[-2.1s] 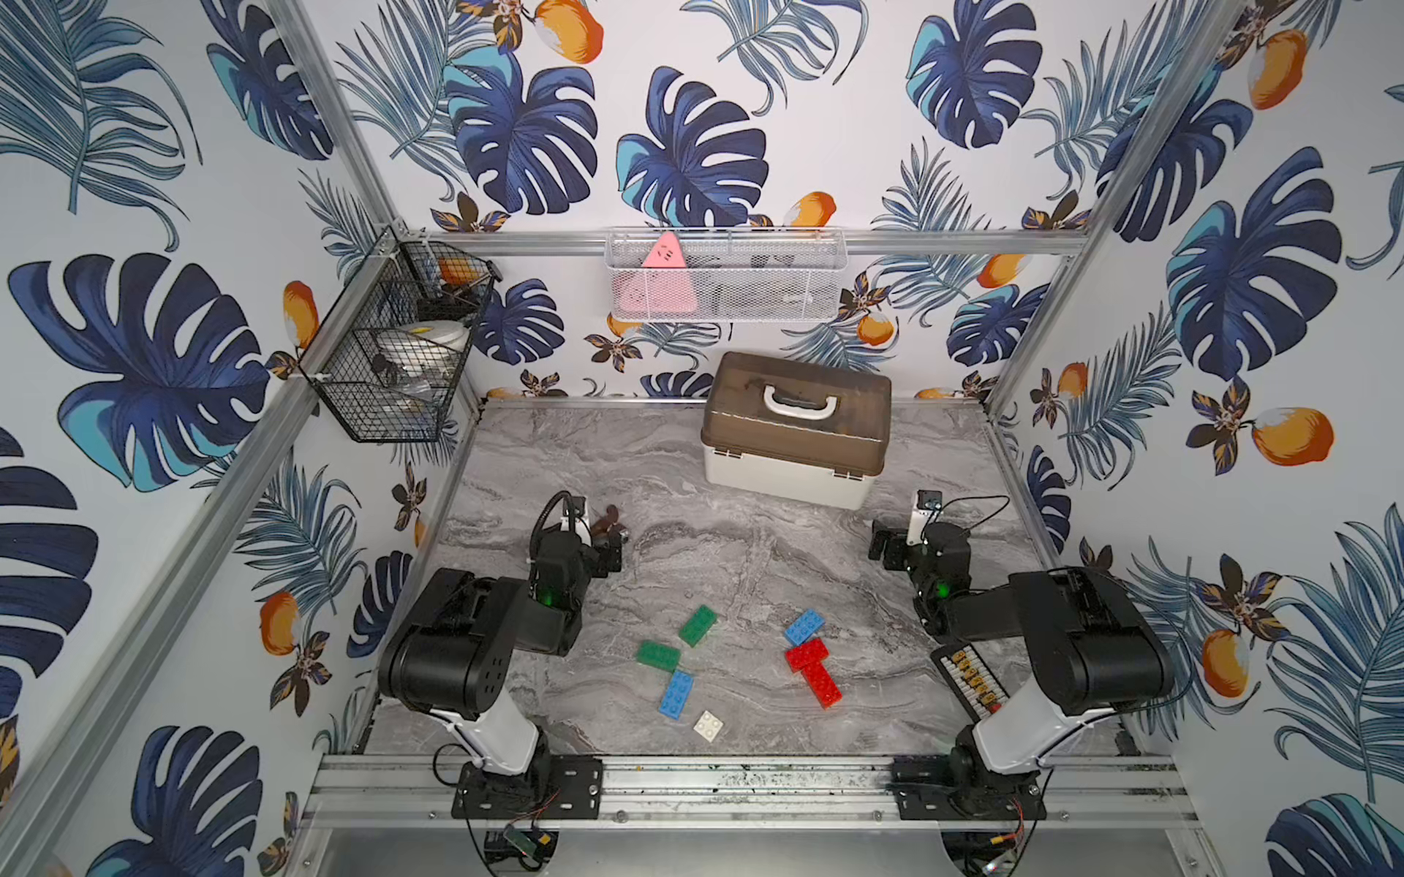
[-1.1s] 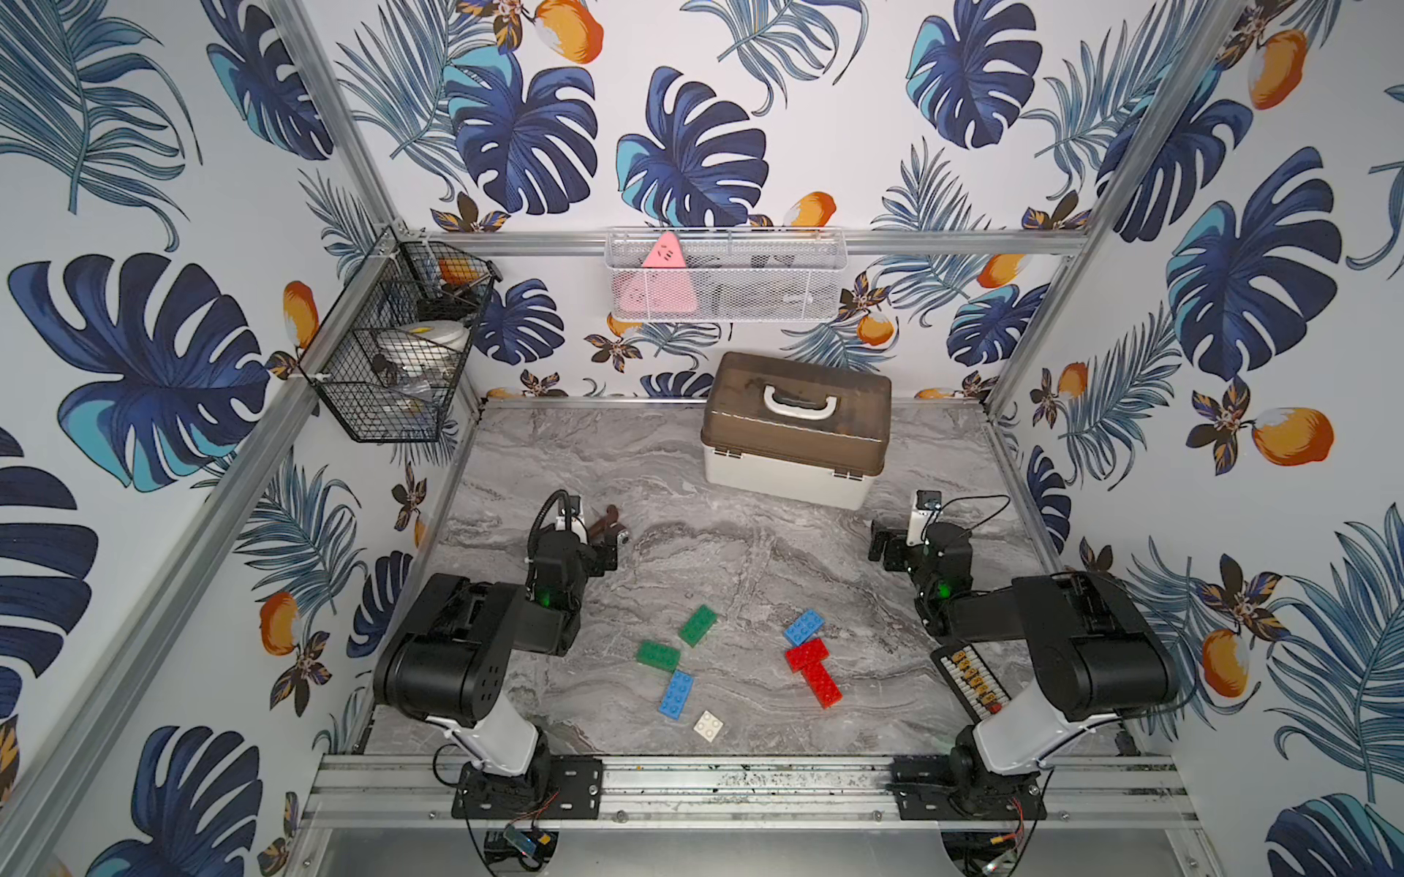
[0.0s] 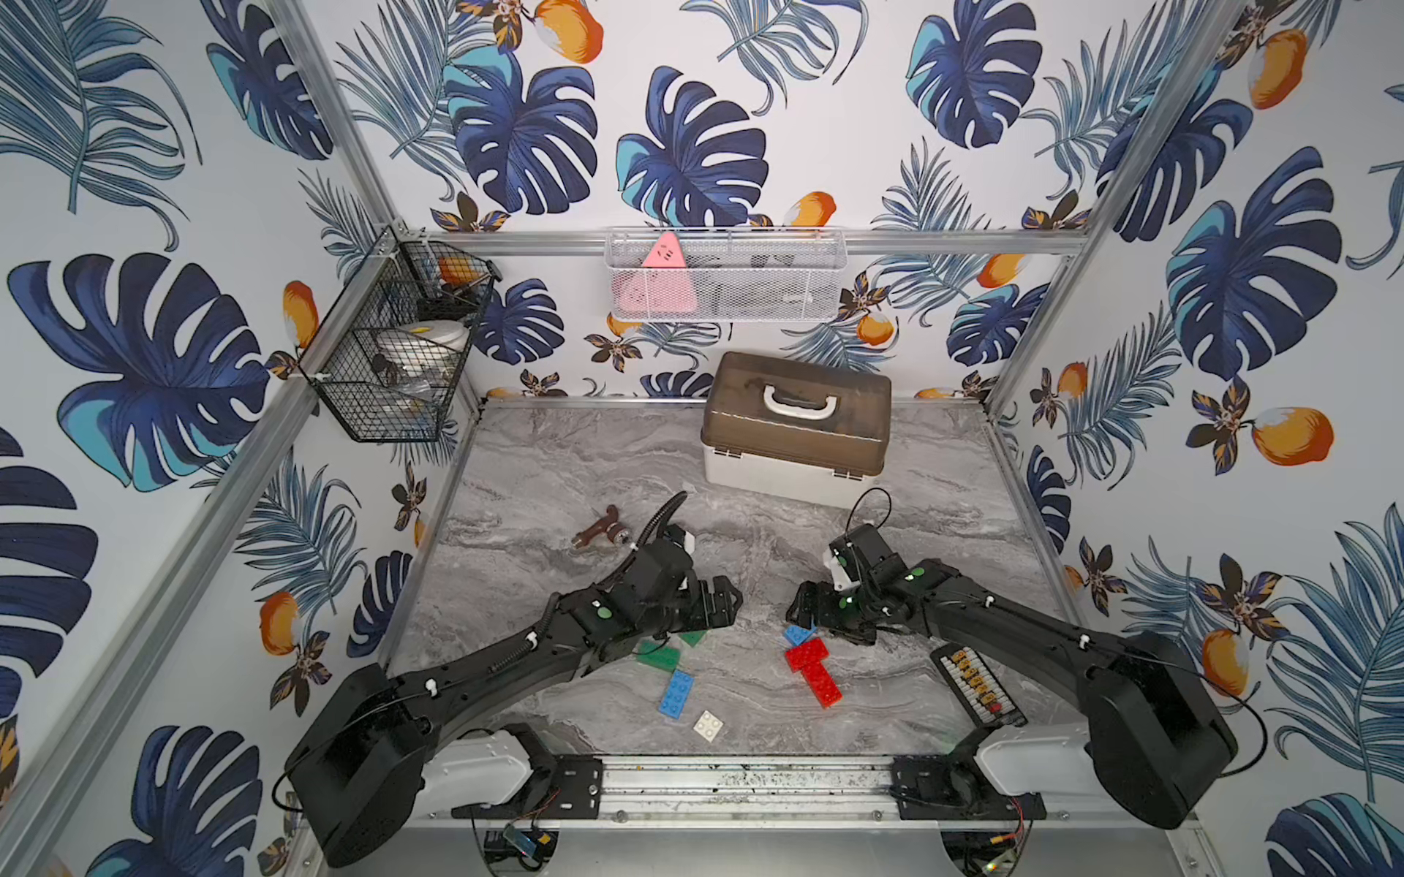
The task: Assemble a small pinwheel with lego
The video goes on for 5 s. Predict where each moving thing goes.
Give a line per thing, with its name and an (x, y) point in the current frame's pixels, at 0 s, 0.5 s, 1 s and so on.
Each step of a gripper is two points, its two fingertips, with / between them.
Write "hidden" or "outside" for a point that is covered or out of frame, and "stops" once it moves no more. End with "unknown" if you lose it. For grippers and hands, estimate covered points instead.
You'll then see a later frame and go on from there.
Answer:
blue lego brick: (803, 627) (794, 625) (783, 612) (759, 593) (739, 579) (739, 581) hidden hidden hidden (739, 581) (739, 581)
robot's left gripper: (693, 605)/(742, 598) (696, 603)/(746, 596) (667, 600)/(714, 587) (641, 605)/(677, 578) (639, 610)/(675, 581) (624, 606)/(660, 574) (602, 613)/(625, 571) (584, 624)/(591, 577) (584, 622)/(592, 577) (585, 620)/(593, 576) (656, 606)/(678, 576)
robot's right gripper: (788, 617)/(828, 629) (775, 614)/(804, 623) (771, 609)/(788, 608) (742, 584)/(754, 575) (730, 590)/(741, 574) (727, 561)/(751, 526) (684, 638)/(688, 573) (684, 719)/(665, 670) (682, 721)/(667, 686) (677, 693)/(672, 673) (746, 602)/(754, 585)

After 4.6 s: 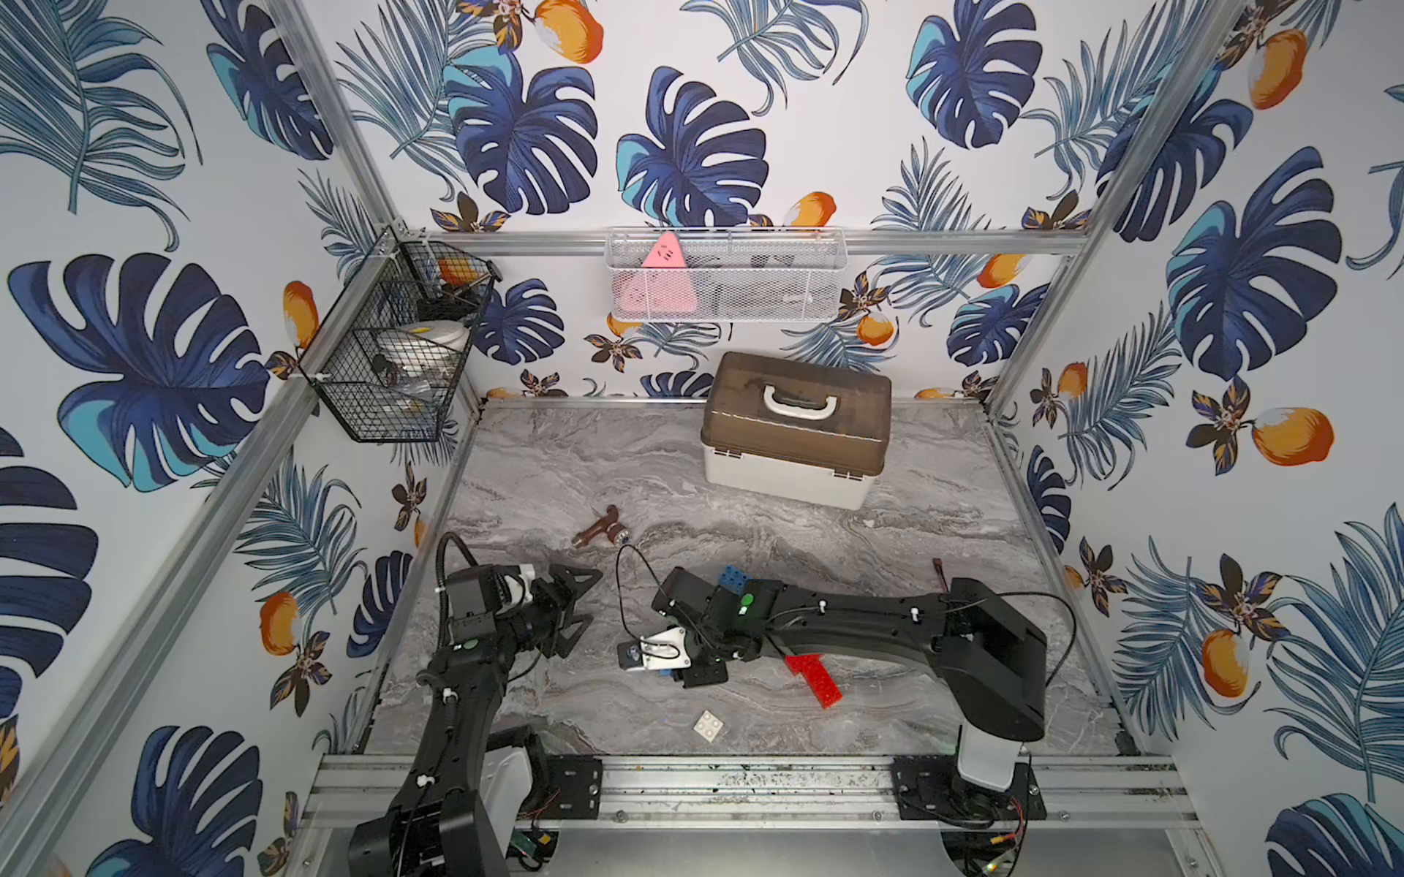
blue lego brick: (680, 669) hidden hidden hidden hidden hidden hidden hidden hidden (768, 603) (768, 603)
robot's left gripper: (591, 616)/(601, 574) (669, 601)/(694, 573) (678, 593)/(707, 568) (675, 601)/(704, 576) (673, 605)/(706, 577) (656, 591)/(691, 563) (628, 603)/(645, 563) stops
robot's right gripper: (675, 672)/(672, 651) (760, 600)/(769, 585) (768, 617)/(779, 604) (763, 612)/(772, 599) (757, 608)/(767, 593) (744, 580)/(778, 536) (707, 633)/(712, 579) (702, 656)/(695, 612) (700, 642)/(696, 609) (694, 632)/(693, 615) (694, 632)/(693, 615)

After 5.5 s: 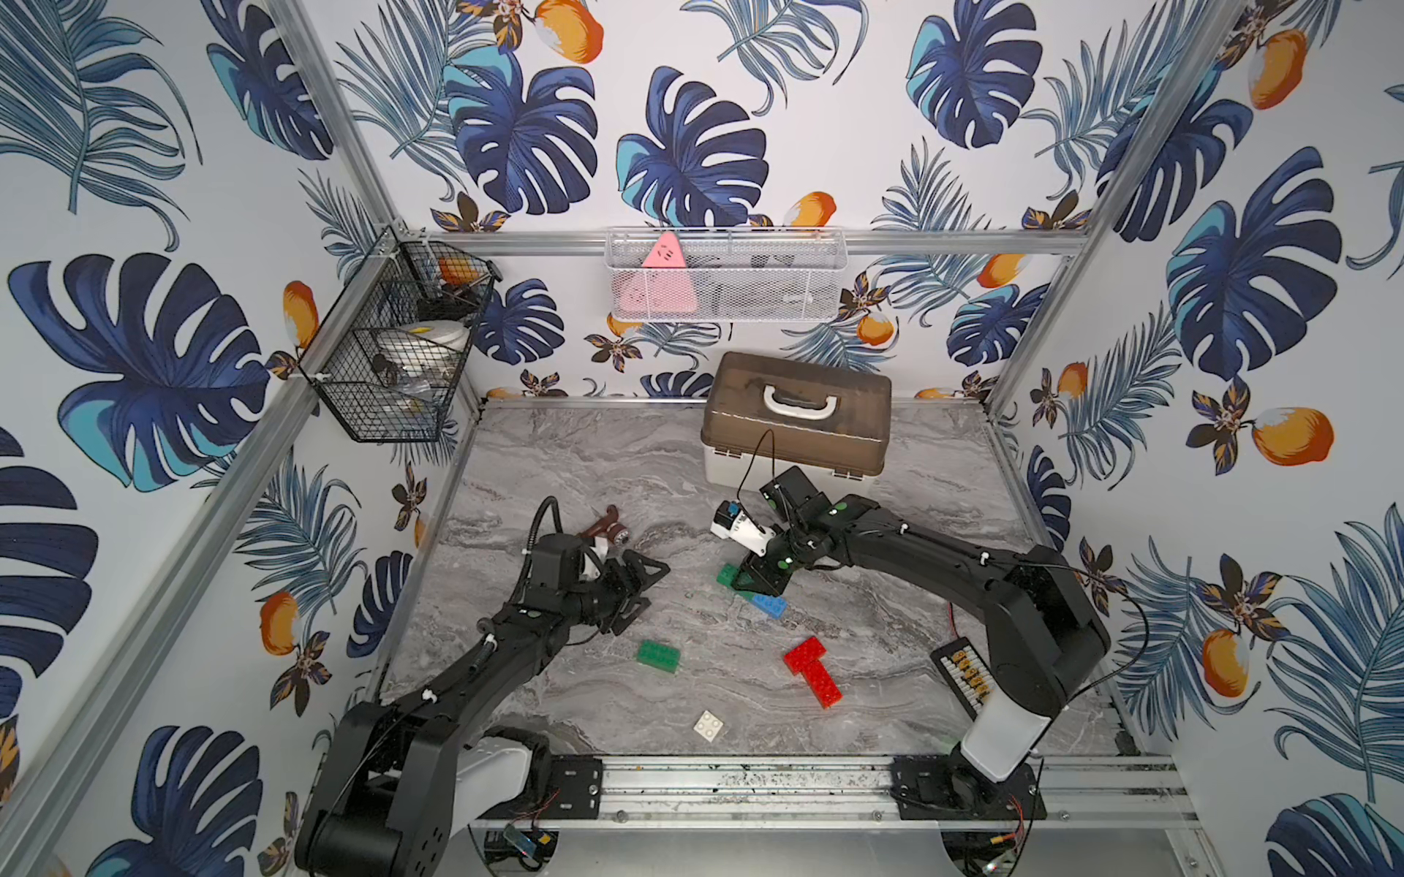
green lego brick: (735, 577) (763, 576) (758, 574) (751, 573) (745, 573) (744, 574) (751, 580) (754, 583) stops
robot's left gripper: (649, 601)/(669, 569) (691, 592)/(714, 565) (695, 595)/(719, 568) (697, 598)/(721, 571) (699, 596)/(722, 569) (694, 596)/(720, 570) (699, 585)/(721, 572) (686, 585)/(713, 566) (670, 595)/(707, 563) (626, 664)/(660, 620) (630, 672)/(658, 630)
robot's right gripper: (735, 584)/(742, 572) (761, 580)/(771, 570) (755, 581)/(764, 570) (748, 581)/(758, 569) (746, 582)/(754, 570) (749, 585)/(758, 572) (753, 591)/(762, 578) (753, 591)/(761, 578) (751, 590)/(770, 566) (769, 653)/(784, 642) (765, 651)/(780, 644)

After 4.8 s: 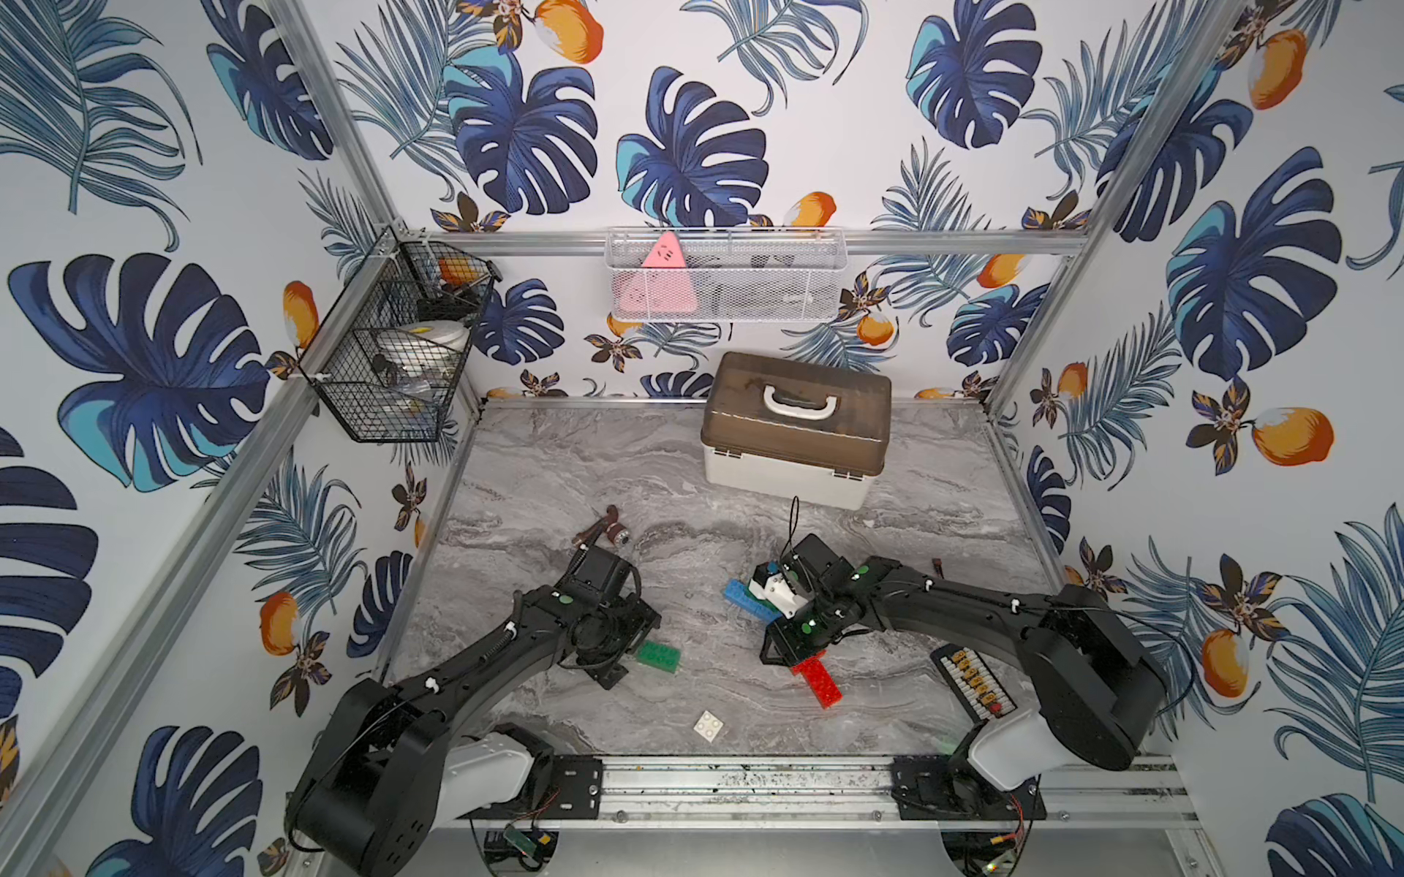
blue lego brick: (774, 614) (774, 610) (783, 597) (785, 583) hidden hidden hidden hidden hidden hidden hidden
green lego brick: (658, 653) (658, 653) (662, 652) (671, 631) (715, 595) (733, 581) (735, 568) stops
robot's left gripper: (626, 670)/(657, 627) (645, 665)/(666, 626) (650, 660)/(662, 638) (662, 626)/(674, 610) (712, 579)/(728, 568) (725, 580)/(741, 571) (728, 571)/(744, 563) stops
robot's right gripper: (763, 659)/(777, 651) (771, 636)/(787, 630) (773, 613)/(789, 608) (783, 601)/(798, 597) (760, 582)/(767, 581) (737, 583)/(742, 583) (736, 586)/(739, 586) (736, 586)/(739, 586) (740, 580)/(742, 581) stops

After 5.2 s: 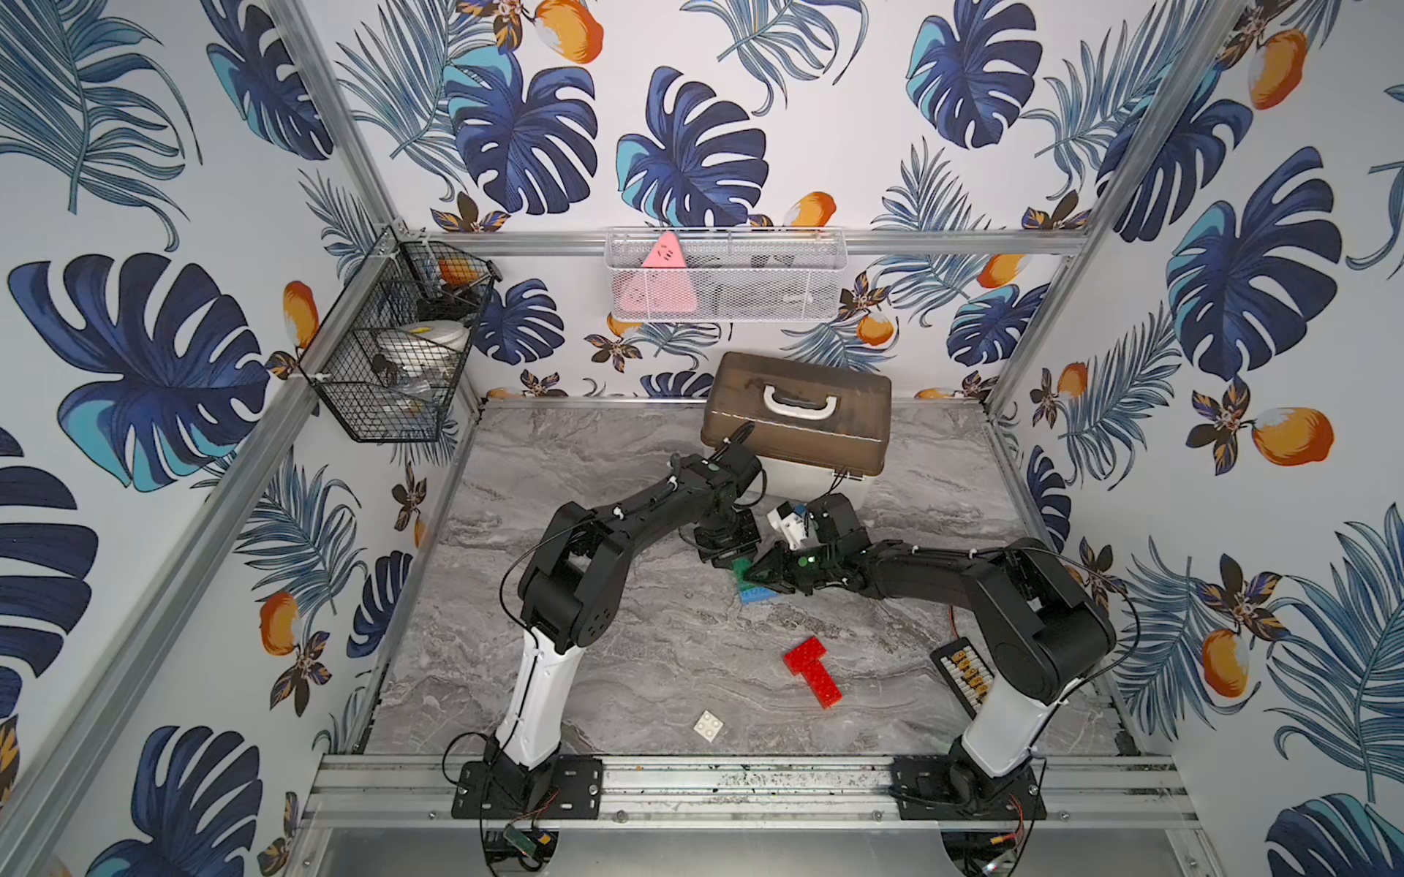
robot's left gripper: (735, 567)/(752, 560) (736, 566)/(752, 560) (731, 570)/(761, 557) (725, 531)/(759, 520) (759, 581)/(791, 618) (793, 637)/(810, 686) (794, 643)/(803, 676) (796, 640)/(799, 650) (787, 619)/(800, 651) (784, 619)/(801, 657) (792, 622)/(801, 642)
robot's right gripper: (747, 577)/(749, 578) (749, 579)/(750, 580) (752, 581)/(753, 582) (749, 570)/(753, 574) (793, 537)/(797, 542) (849, 548)/(851, 554) (849, 549)/(852, 554) (850, 551)/(852, 555) (846, 553)/(848, 557) stops

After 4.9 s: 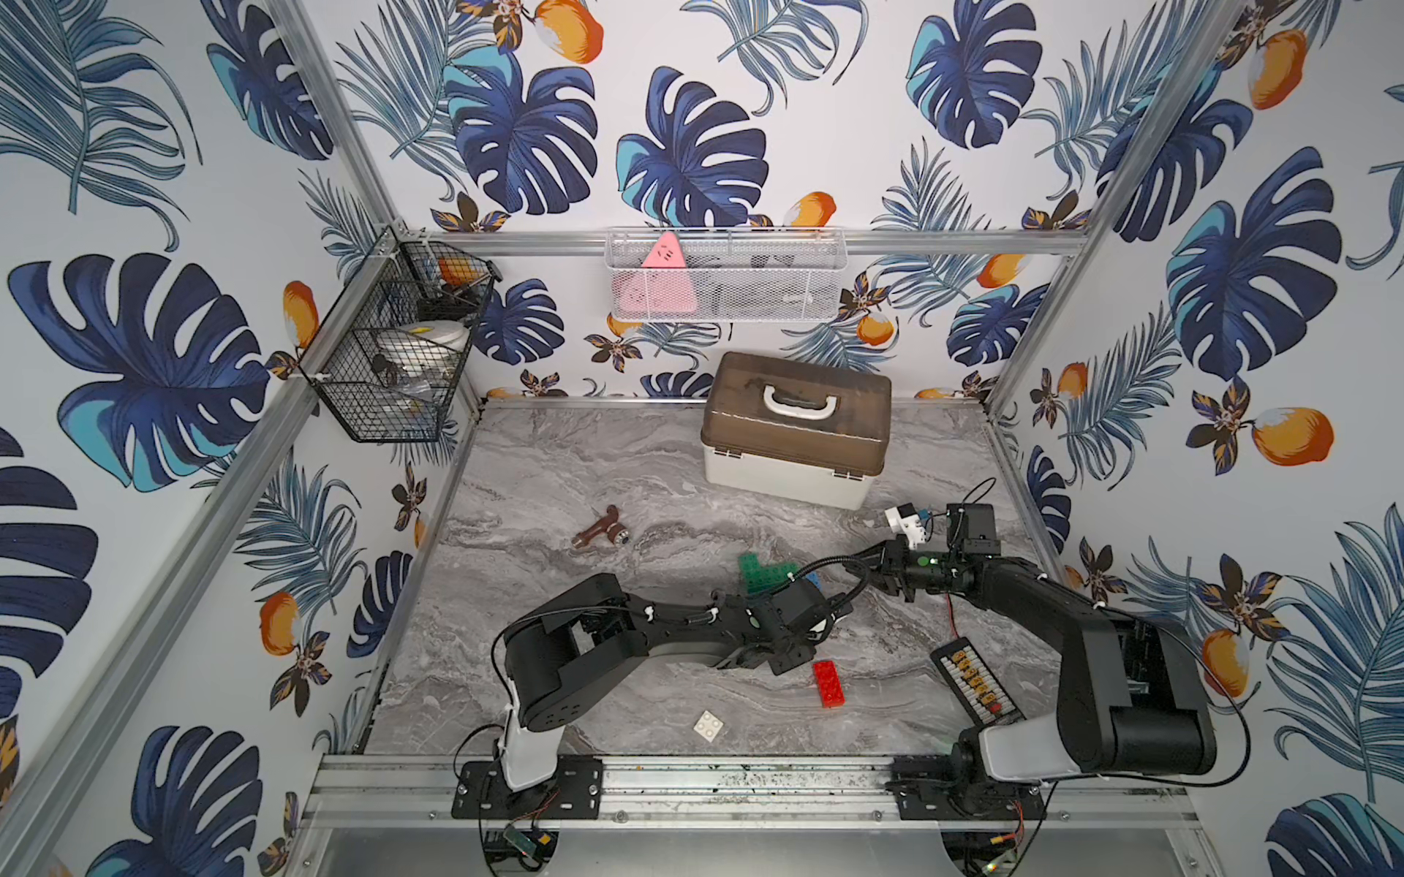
red lego brick: hidden (791, 618) (746, 610) stops
robot's left gripper: (791, 620)/(802, 645) (780, 599)/(786, 617) (731, 598)/(735, 615) (743, 598)/(747, 615) (744, 595)/(748, 612) (744, 595)/(748, 611) (740, 599)/(743, 615) (737, 588)/(745, 614) (727, 549)/(755, 594) (731, 574)/(764, 570) (711, 571)/(750, 563)
robot's right gripper: (845, 561)/(847, 566) (821, 570)/(824, 574) (781, 584)/(785, 588) (769, 591)/(773, 594) (768, 597)/(773, 600) (766, 596)/(771, 598) (762, 603)/(765, 605) (764, 594)/(769, 596) (780, 589)/(792, 594) (819, 675)/(850, 678) (813, 678)/(831, 677)

